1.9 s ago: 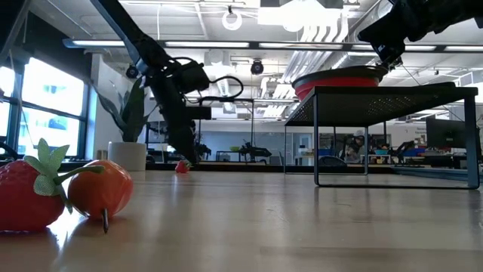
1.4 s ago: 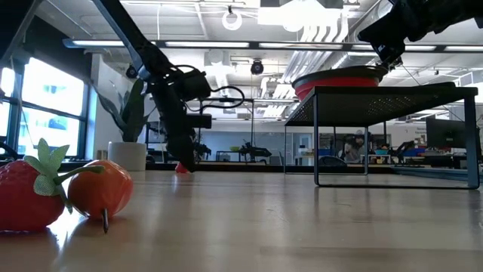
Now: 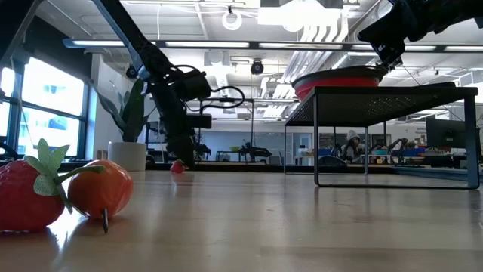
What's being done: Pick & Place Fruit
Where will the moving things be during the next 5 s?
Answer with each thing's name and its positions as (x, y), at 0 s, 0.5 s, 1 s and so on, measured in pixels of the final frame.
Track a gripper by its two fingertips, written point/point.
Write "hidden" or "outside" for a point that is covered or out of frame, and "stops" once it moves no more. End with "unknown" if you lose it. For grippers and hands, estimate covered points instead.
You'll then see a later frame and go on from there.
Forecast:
small red strawberry: (178, 167) (189, 159) (215, 126) (252, 76) (280, 46) (292, 45) (302, 48) (309, 58) (316, 67) hidden hidden
robot's left gripper: (192, 167)/(192, 167) (198, 164)/(198, 164) (227, 129)/(227, 129) (268, 64)/(268, 64) (293, 29)/(293, 29) (304, 33)/(304, 33) (309, 27)/(309, 27) (321, 45)/(321, 45) (324, 58)/(324, 58) (323, 66)/(323, 66) (320, 70)/(324, 66)

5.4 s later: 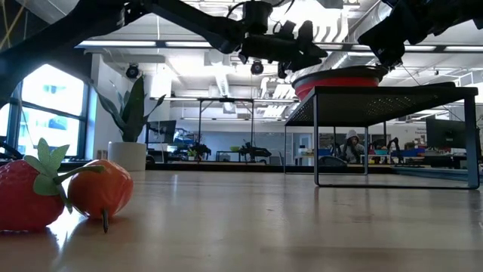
robot's left gripper: (323, 60)/(328, 53) (328, 54)/(329, 51) (333, 47)/(333, 47) (337, 22)/(337, 22) (369, 6)/(369, 6) outside outside outside outside outside outside
robot's right gripper: (358, 41)/(358, 41) (358, 39)/(358, 39) (359, 38)/(358, 39) (371, 24)/(371, 24) (378, 32)/(378, 32) (382, 40)/(382, 40) (379, 36)/(379, 37) (377, 31)/(376, 31) stops

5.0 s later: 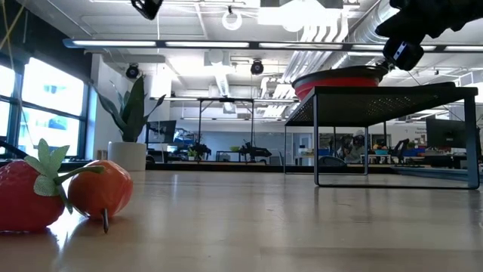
robot's left gripper: outside (139, 7)/(139, 7) (128, 49)/(128, 49) (141, 43)/(141, 43) (132, 64)/(132, 64) (159, 84)/(144, 73) (159, 93)/(114, 51) (144, 121)/(106, 87) (135, 159)/(93, 144) (132, 167)/(91, 157) (132, 167)/(92, 157)
robot's right gripper: (376, 32)/(376, 32) (376, 31)/(376, 32) (376, 32)/(376, 32) (374, 38)/(374, 38) (372, 52)/(372, 52) stops

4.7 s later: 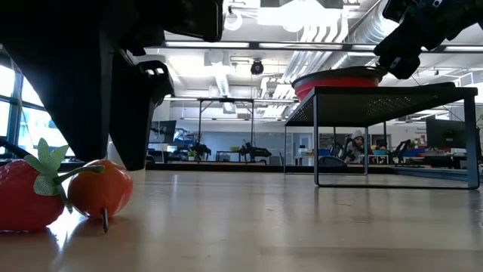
orange-red cherry with stem: (100, 190) (100, 190) (100, 190) (100, 190) (100, 190) (102, 189) (102, 186) (118, 169) (204, 101) (291, 33) hidden
red strawberry with long green stem: (26, 194) (21, 194) (16, 194) stops
robot's left gripper: (133, 167)/(93, 156) (131, 167)/(91, 158) (138, 166)/(102, 159) (124, 192)/(78, 198) (126, 192)/(81, 198) (119, 193)/(93, 196) (113, 194)/(92, 196) (128, 178)/(111, 176) (194, 126)/(190, 119) (292, 48)/(297, 38) outside
robot's right gripper: (374, 53)/(374, 53) (374, 53)/(374, 53) (374, 53)/(374, 53) (374, 54)/(374, 54) (374, 54)/(374, 54) (374, 54)/(374, 54) (374, 54)/(374, 55) (383, 48)/(383, 48) (399, 42)/(399, 43) (418, 7)/(418, 7) outside

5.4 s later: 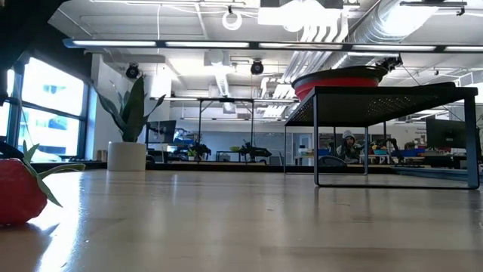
robot's right gripper: outside outside outside outside outside outside outside (354, 18)/(354, 18) (358, 47)/(358, 47) (356, 60)/(356, 60) (351, 39)/(355, 39)

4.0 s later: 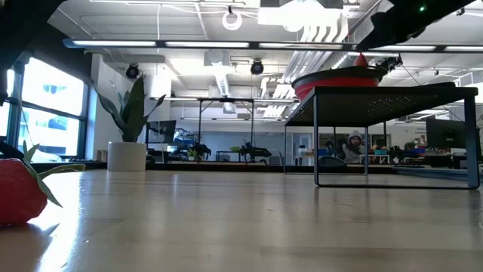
robot's left gripper: outside outside outside (336, 16)/(350, 3) outside outside outside outside outside outside outside
robot's right gripper: (358, 47)/(358, 47) (356, 60)/(356, 60) (351, 39)/(355, 39) (367, 2)/(367, 3) outside outside outside outside outside outside outside

